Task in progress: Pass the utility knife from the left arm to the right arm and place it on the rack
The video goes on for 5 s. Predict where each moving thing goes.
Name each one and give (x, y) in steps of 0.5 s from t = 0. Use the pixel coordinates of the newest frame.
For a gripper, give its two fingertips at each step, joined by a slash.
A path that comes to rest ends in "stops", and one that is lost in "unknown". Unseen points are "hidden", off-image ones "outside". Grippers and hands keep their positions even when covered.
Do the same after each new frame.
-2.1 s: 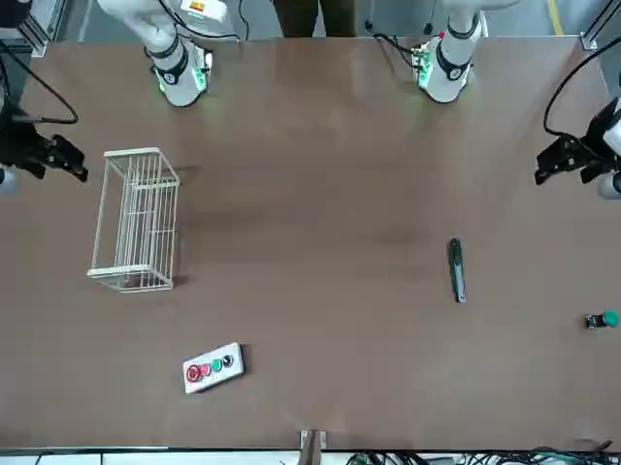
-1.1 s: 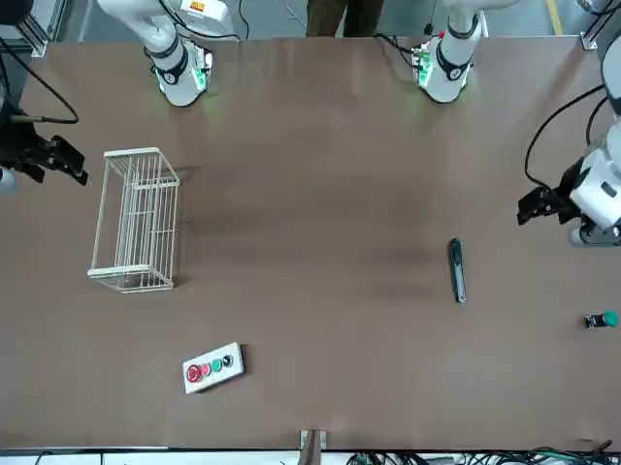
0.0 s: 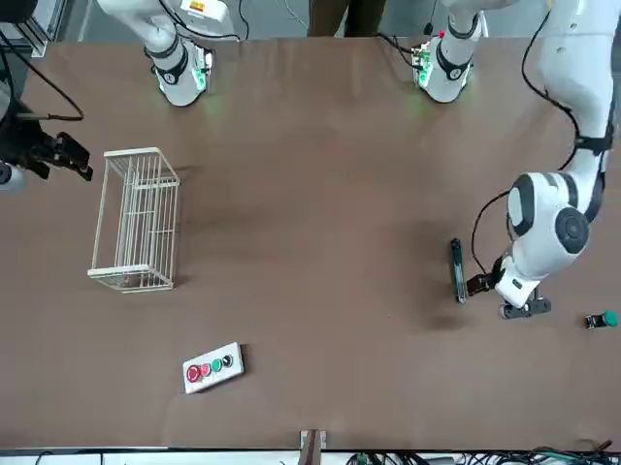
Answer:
green utility knife: (457, 270) (457, 270) (457, 270) (457, 270) (459, 270) (462, 272) (467, 272) (457, 264) (411, 255) (369, 241) (348, 232)
left gripper: (90, 179)/(47, 178) (90, 179)/(47, 178) (91, 179)/(47, 178) (93, 178)/(49, 177) (94, 176)/(49, 176) (92, 176)/(48, 176) (95, 174)/(50, 176) (127, 165)/(81, 173) (197, 144)/(155, 169) (250, 153)/(228, 192) (289, 174)/(281, 205)
right gripper: (469, 292)/(499, 290) (456, 282)/(480, 281) (452, 278)/(471, 277) (450, 278)/(467, 277) (453, 278)/(466, 277) (457, 280)/(470, 279) (464, 285)/(477, 282) (459, 288)/(472, 278) (420, 284)/(431, 267) (384, 271)/(392, 251) (366, 260)/(373, 239)

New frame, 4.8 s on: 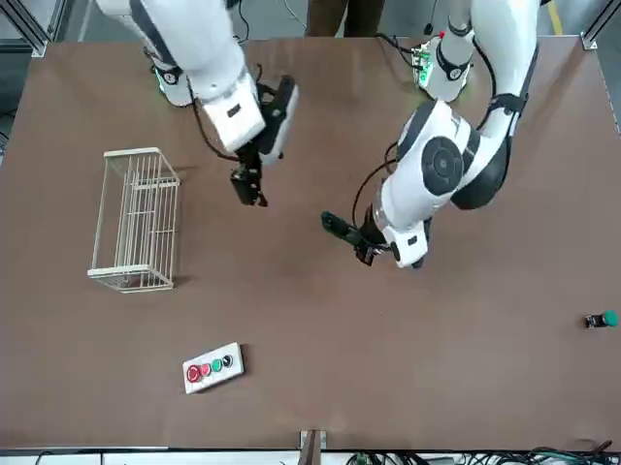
green utility knife: (350, 233) (343, 229) (334, 215) (330, 209) (334, 207) (335, 202) (335, 202) (335, 201) (335, 201) (335, 201) (332, 207)
left gripper: (271, 171)/(262, 205) (316, 178)/(309, 205) (317, 189)/(307, 219) (316, 195)/(307, 226) (319, 196)/(309, 227) (323, 194)/(312, 223) (323, 193)/(312, 219) (322, 193)/(312, 216) (321, 195)/(312, 216) (320, 196)/(311, 216) (317, 198)/(309, 220)
right gripper: (367, 263)/(375, 241) (366, 256)/(372, 235) (357, 243)/(364, 223) (354, 236)/(361, 217) (359, 232)/(365, 213) (359, 227)/(365, 207) (359, 226)/(365, 207) (359, 226)/(365, 207) (359, 226)/(365, 207) (359, 227)/(366, 207) (356, 232)/(364, 204)

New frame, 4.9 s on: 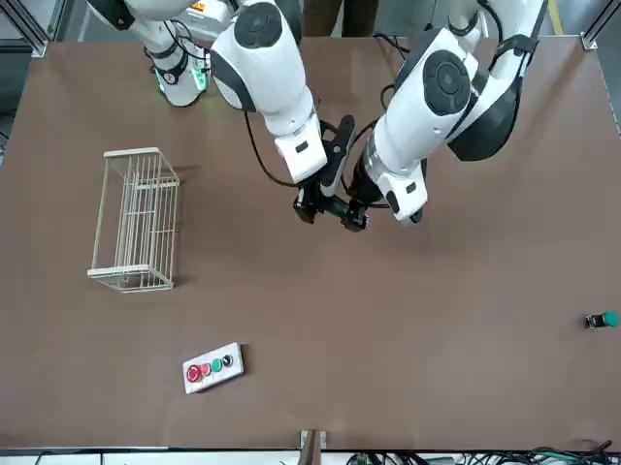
green utility knife: (333, 205) (328, 211) (310, 211) (281, 215) (206, 231) (138, 225) (96, 223) (102, 229) (123, 231) (125, 224) (130, 225)
left gripper: (317, 198)/(310, 219) (314, 201)/(307, 222) (298, 199)/(286, 219) (271, 202)/(255, 218) (201, 212)/(185, 219) (141, 202)/(126, 206) (104, 200)/(88, 201) (111, 207)/(95, 208) (130, 210)/(115, 212) (131, 203)/(117, 206) (136, 207)/(123, 210)
right gripper: (355, 230)/(365, 204) (357, 239)/(363, 201) (391, 246)/(390, 198) (427, 250)/(423, 196) (472, 247)/(474, 191) (505, 240)/(512, 187) (531, 233)/(543, 184) (536, 229)/(551, 181) (530, 228)/(549, 180) (524, 220)/(551, 189) (531, 180)/(571, 165)

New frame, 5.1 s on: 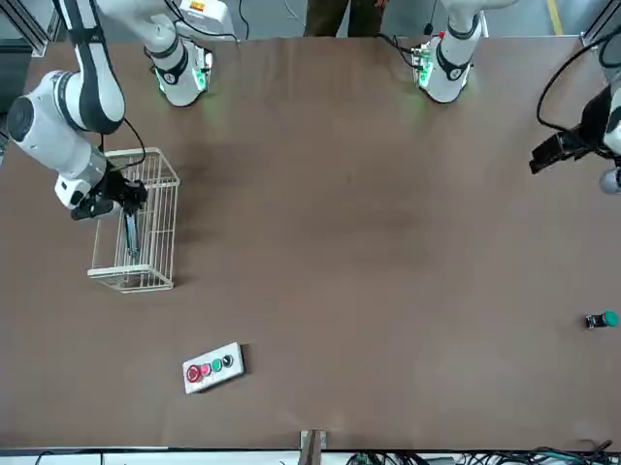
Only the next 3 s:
left gripper: (137, 208)/(124, 211) (148, 205)/(130, 211) (149, 205)/(129, 213) (116, 194)/(86, 205) (88, 191)/(50, 199) (71, 190)/(28, 190) (63, 181)/(19, 179)

